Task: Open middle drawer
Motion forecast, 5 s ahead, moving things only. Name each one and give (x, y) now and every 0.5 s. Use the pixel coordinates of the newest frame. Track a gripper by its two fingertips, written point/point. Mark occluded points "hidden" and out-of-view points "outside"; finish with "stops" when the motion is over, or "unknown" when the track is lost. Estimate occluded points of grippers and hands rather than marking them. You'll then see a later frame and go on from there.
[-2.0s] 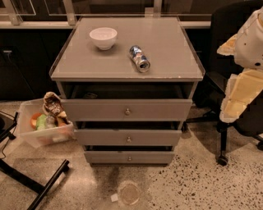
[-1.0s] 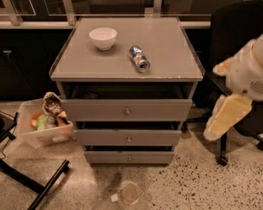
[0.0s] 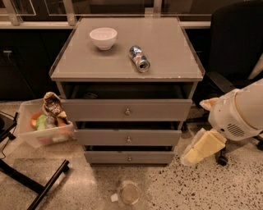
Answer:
robot gripper: (185, 162)/(201, 103) (176, 159)/(192, 107) (167, 156)/(184, 110) (156, 157)/(175, 119) (152, 156)/(173, 121) (151, 154)/(172, 119) (151, 153)/(168, 119) (149, 153)/(164, 121) (146, 152)/(161, 122) (144, 153)/(157, 123) (143, 154)/(155, 124)

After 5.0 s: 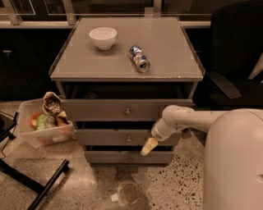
gray drawer with metal knob: (129, 120) (129, 120) (129, 120) (129, 120) (128, 122) (128, 124) (128, 126) (128, 125) (128, 125) (128, 127) (128, 133)
robot gripper: (143, 154)/(155, 124) (142, 154)/(153, 124) (140, 154)/(151, 124) (140, 152)/(149, 125) (143, 147)/(149, 129) (145, 143)/(148, 134) (145, 146)/(147, 137) (144, 149)/(148, 135) (144, 161)/(153, 131) (147, 167)/(156, 136) (150, 168)/(158, 144)

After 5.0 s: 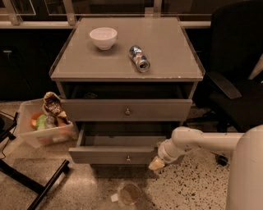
gray drawer with metal knob: (128, 133) (127, 139) stops
robot gripper: (150, 168)/(158, 144) (153, 167)/(157, 153) (154, 166)/(157, 156) (153, 165)/(155, 157) (152, 170)/(155, 157) (152, 179)/(156, 155) (152, 190)/(161, 151) (154, 199)/(160, 160) (155, 203)/(159, 171) (157, 205)/(162, 165) (155, 202)/(161, 160)

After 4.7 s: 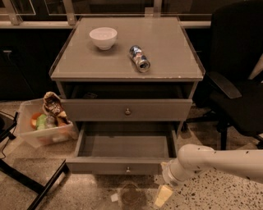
robot gripper: (157, 206)/(162, 164) (155, 200)/(160, 158) (154, 193)/(160, 152) (154, 184)/(161, 148) (154, 170)/(158, 150) (154, 158)/(155, 152) (153, 156)/(154, 151) (150, 154)/(151, 149) (147, 153)/(149, 148) (146, 154)/(148, 149) (145, 155)/(148, 151)

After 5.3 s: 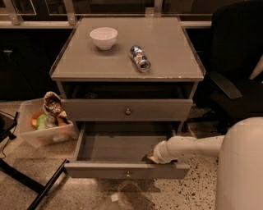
gray drawer with metal knob: (127, 144) (127, 147) (127, 151) (127, 152) (127, 152) (127, 153) (127, 154) (127, 155) (127, 155) (127, 156) (127, 157)
robot gripper: (148, 157)/(152, 151) (148, 164)/(157, 146) (146, 170)/(159, 142) (146, 172)/(159, 144) (146, 172)/(159, 144) (147, 173)/(159, 145) (147, 174)/(159, 146) (148, 175)/(157, 156) (150, 174)/(153, 168) (151, 175)/(156, 165) (151, 176)/(158, 163)

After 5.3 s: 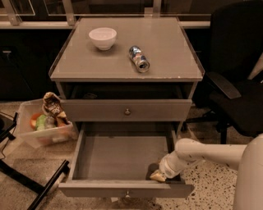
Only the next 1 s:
robot gripper: (151, 177)/(160, 162) (159, 178)/(158, 155) (174, 180)/(153, 150)

